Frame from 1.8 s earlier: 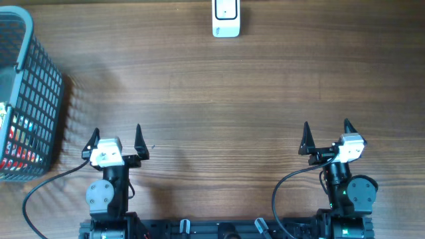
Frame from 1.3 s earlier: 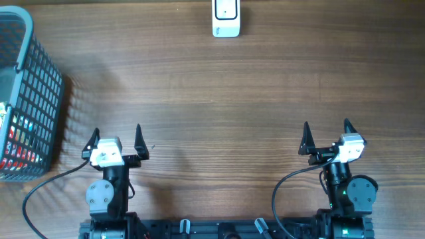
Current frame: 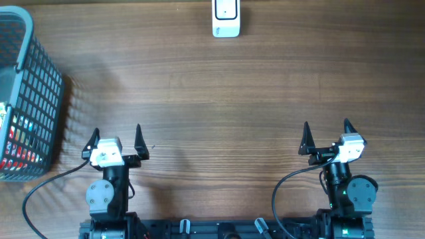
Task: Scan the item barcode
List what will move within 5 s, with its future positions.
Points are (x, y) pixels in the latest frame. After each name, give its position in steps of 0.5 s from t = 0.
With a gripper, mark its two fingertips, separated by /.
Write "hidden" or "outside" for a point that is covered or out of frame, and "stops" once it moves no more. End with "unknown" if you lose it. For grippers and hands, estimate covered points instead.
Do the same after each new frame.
robot's left gripper: (99, 129)/(136, 125) (122, 124)/(155, 129) (157, 130)/(182, 164) (111, 86)/(142, 89) (9, 51)/(55, 27) outside outside outside outside/(9, 132) outside outside

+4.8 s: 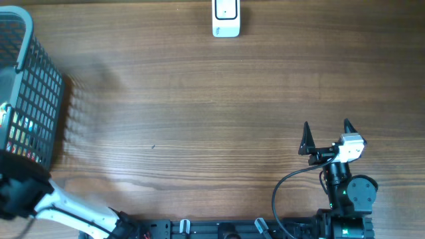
red Hacks candy packet: hidden hidden (99, 54) (142, 99) (149, 108) stops
teal tissue pack: (24, 127) hidden hidden (24, 127) (24, 127) hidden (24, 127) hidden hidden hidden (20, 135)
robot's left gripper: outside outside (113, 53)/(113, 53) (142, 95)/(142, 95) (134, 98)/(165, 89) outside outside (9, 146)/(30, 119) (11, 147)/(23, 133) (7, 143)/(7, 143) outside

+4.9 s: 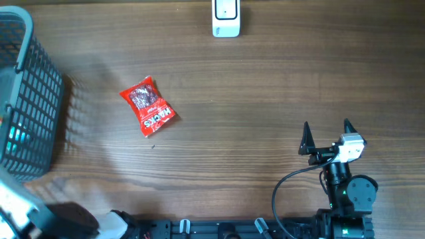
yellow and white printed pouch: hidden (64, 44) (118, 88) (153, 102) (159, 102) stops
teal tissue pack: (20, 135) hidden (22, 137) (22, 137) (22, 137) (22, 137) (22, 137) (21, 137) (36, 122) (74, 86) (113, 50)
robot's left gripper: outside (52, 47)/(52, 47) (127, 91)/(128, 91) (133, 110)/(161, 95) (24, 78)/(51, 44) outside (0, 155)/(10, 123) (14, 151)/(19, 137) (14, 142)/(14, 142) outside (108, 55)/(108, 55)

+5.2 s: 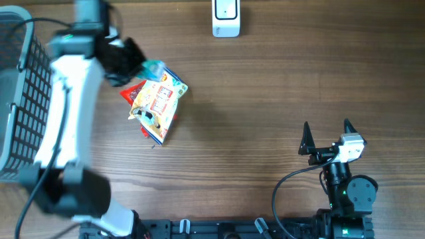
yellow and white printed pouch: (159, 102) (163, 103) (166, 104) stops
teal tissue pack: (151, 70) (162, 82) (174, 94) (177, 97) stops
robot's left gripper: (145, 70)/(145, 70) (152, 104)/(176, 94) (85, 44)/(112, 29) outside outside outside outside outside outside outside outside

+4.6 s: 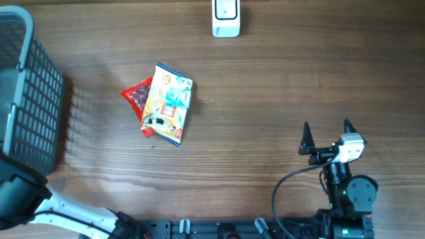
red Hacks candy packet: (148, 106) (148, 106) (148, 106) (148, 106) (148, 106) (148, 106) (148, 106) (139, 106) (132, 106) stops
yellow and white printed pouch: (167, 104) (167, 104) (167, 104) (167, 104) (167, 104) (167, 104) (167, 104) (160, 105) stops
teal tissue pack: (177, 97) (177, 97) (177, 97) (177, 97) (177, 97) (177, 97) (177, 97) (171, 101) stops
orange tissue pack: hidden hidden hidden hidden hidden hidden (147, 50) (168, 87) (187, 114) stops
robot's left gripper: outside outside outside outside outside outside (40, 24)/(40, 24) (180, 102)/(184, 102) (172, 81)/(203, 71) (64, 130)/(102, 105) (67, 141)/(104, 116)

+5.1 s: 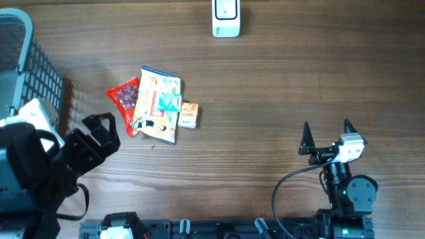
orange tissue pack: (189, 115) (189, 115) (189, 115) (189, 115) (189, 115) (189, 115) (189, 115) (189, 115) (203, 114) (224, 114) (224, 114)
robot's left gripper: (74, 138)/(111, 115) (88, 122)/(121, 98) (90, 119)/(124, 96) (86, 105)/(119, 82) (73, 108)/(100, 81) stops
robot's right gripper: (307, 123)/(344, 120) (307, 123)/(344, 120) (307, 123)/(344, 120) (308, 121)/(346, 118) (296, 131)/(302, 124) (252, 97)/(269, 90) (179, 113)/(193, 111) (180, 114)/(181, 114) (209, 114)/(209, 114) (225, 98)/(236, 99) (220, 109)/(238, 112)

